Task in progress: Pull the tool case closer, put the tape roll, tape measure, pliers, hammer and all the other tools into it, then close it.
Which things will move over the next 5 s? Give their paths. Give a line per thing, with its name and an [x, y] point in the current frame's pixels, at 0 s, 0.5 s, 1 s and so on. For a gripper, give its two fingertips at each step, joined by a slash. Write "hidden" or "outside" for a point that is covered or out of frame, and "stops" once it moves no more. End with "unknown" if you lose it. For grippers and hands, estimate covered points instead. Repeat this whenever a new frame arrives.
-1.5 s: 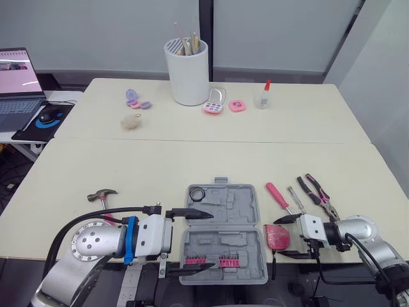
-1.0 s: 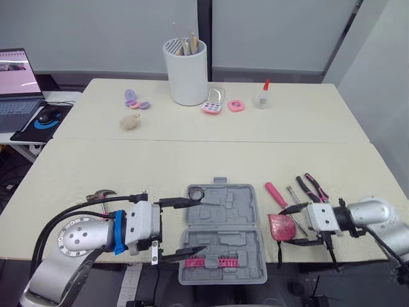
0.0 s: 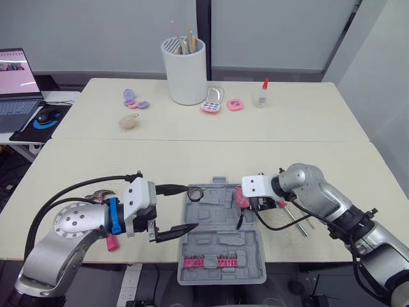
left gripper: [190, 188]/[199, 224] [189, 187]/[197, 223] [189, 187]/[196, 221] [191, 185]/[198, 219] [193, 183]/[200, 218] [165, 185]/[174, 216] [117, 191]/[130, 215] [69, 196]/[86, 214] [85, 188]/[102, 209] [145, 172]/[157, 202] [212, 162]/[217, 203]
right gripper: [243, 187]/[244, 207] [243, 182]/[245, 207] [243, 177]/[247, 206] [243, 183]/[243, 204] [242, 188]/[240, 201] [262, 187]/[257, 199] [296, 181]/[289, 196] [330, 175]/[321, 194] [348, 180]/[336, 200] [356, 193]/[341, 211] [360, 203]/[342, 221]

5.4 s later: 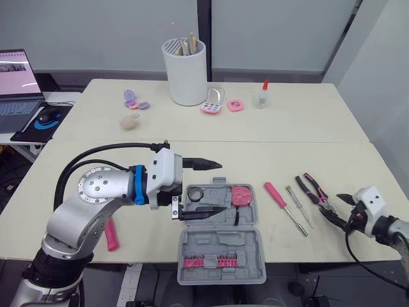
pink and black pliers: [316, 196] [316, 196] [311, 189] [305, 183] [265, 184] [230, 199] [220, 209] [214, 212] stops
left gripper: [222, 166]/[227, 208] [224, 171]/[229, 212] [216, 169]/[221, 209] [208, 167]/[213, 207] [185, 177]/[189, 216] [165, 189]/[166, 227] [159, 192]/[161, 231] [158, 193]/[162, 231] [159, 192]/[162, 230] [161, 190]/[164, 228] [163, 189]/[166, 227]
right gripper: [336, 195]/[319, 209] [331, 198]/[314, 210] [323, 192]/[311, 202] [315, 185]/[308, 193] [277, 182]/[274, 190] [242, 195]/[241, 203] [231, 206]/[231, 213] [224, 209]/[224, 216] [225, 210]/[224, 217] [219, 205]/[219, 214] [209, 202]/[210, 208]

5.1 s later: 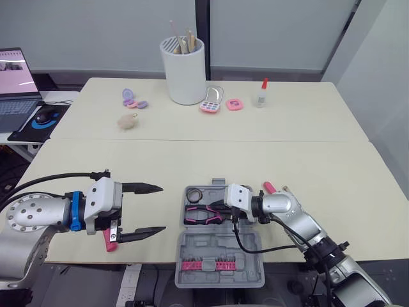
pink tape measure: hidden hidden [243, 198] [242, 198] [241, 198] [241, 198] [241, 198] [241, 197] [240, 192] [238, 181] [237, 175]
pink and black pliers: [213, 215] [213, 215] [215, 215] [214, 215] [213, 215] [213, 215] [213, 215] [213, 215] [212, 208] [211, 195] [211, 188]
gray tool case: [220, 235] [220, 235] [222, 235] [221, 235] [220, 235] [220, 235] [220, 235] [220, 234] [218, 227] [216, 212] [217, 204]
black tape roll: [194, 195] [194, 195] [197, 195] [196, 195] [195, 195] [194, 195] [194, 195] [194, 195] [194, 189] [195, 177] [195, 171]
left gripper: [163, 189]/[166, 227] [164, 189]/[167, 226] [148, 189]/[154, 223] [95, 189]/[108, 216] [43, 190]/[63, 210] [97, 206]/[106, 215] [156, 223]/[156, 225] [176, 229]/[177, 231] [184, 218]/[185, 221] [185, 203]/[186, 205] [186, 196]/[187, 197]
right gripper: [209, 205]/[210, 208] [210, 205]/[211, 208] [239, 178]/[238, 188] [291, 175]/[286, 190] [343, 171]/[334, 193] [309, 192]/[305, 206] [271, 214]/[270, 219] [258, 224]/[257, 226] [250, 220]/[249, 222] [247, 207]/[245, 209] [246, 199]/[244, 201]

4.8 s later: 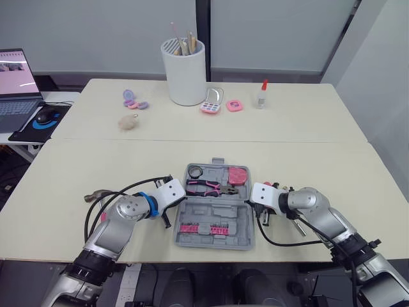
left gripper: [185, 196]/[187, 198] [187, 194]/[188, 196] [186, 194]/[188, 196] [185, 194]/[187, 196] [155, 183]/[162, 193] [116, 169]/[130, 188] [21, 187]/[45, 198] [17, 188]/[42, 199] [14, 188]/[38, 199] [121, 169]/[134, 196] [205, 157]/[209, 197]
right gripper: [245, 200]/[244, 202] [246, 196]/[245, 198] [246, 196]/[245, 198] [246, 196]/[245, 198] [268, 181]/[265, 189] [295, 164]/[289, 177] [352, 160]/[339, 179] [353, 164]/[339, 184] [354, 169]/[340, 188] [347, 180]/[332, 200] [335, 189]/[319, 208]

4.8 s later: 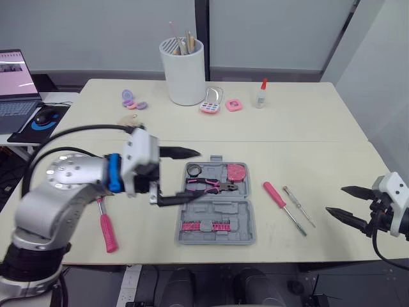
thin clear tester screwdriver: [299, 206] [299, 206] [299, 206] [296, 201] [293, 194] [290, 186] [247, 191] [219, 203] [212, 205] [208, 205] [208, 205]
left gripper: [201, 154]/[206, 194] [210, 162]/[213, 203] [218, 170]/[220, 211] [216, 174]/[218, 215] [208, 174]/[210, 214] [199, 175]/[201, 214] [165, 186]/[167, 223] [151, 193]/[151, 231] stops
right gripper: [341, 188]/[325, 208] [326, 191]/[310, 208] [311, 194]/[295, 208] [302, 192]/[288, 204] [295, 187]/[286, 195] [289, 182]/[285, 187] [244, 189]/[242, 193] [215, 201]/[215, 205] [208, 203]/[208, 207] [204, 203]/[204, 207] [204, 202]/[204, 207]

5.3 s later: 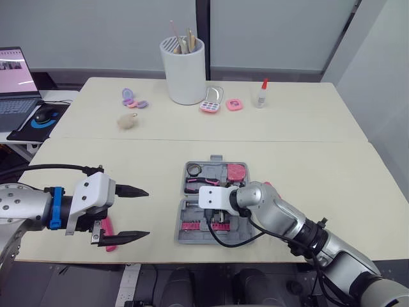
left gripper: [150, 194]/[150, 233] [154, 194]/[154, 232] [155, 193]/[155, 230] [156, 192]/[157, 229] [126, 176]/[134, 208] [88, 171]/[103, 197] [58, 179]/[76, 201] [27, 186]/[50, 204] [22, 206]/[49, 219] [33, 251]/[65, 258] [69, 223]/[90, 221]
right gripper: [203, 201]/[203, 208] [202, 198]/[202, 202] [205, 202]/[205, 205] [207, 204]/[207, 206] [246, 180]/[245, 187] [285, 162]/[281, 173] [308, 158]/[300, 174] [331, 154]/[318, 174] [289, 127]/[281, 153] [200, 122]/[203, 161] [208, 126]/[209, 163]

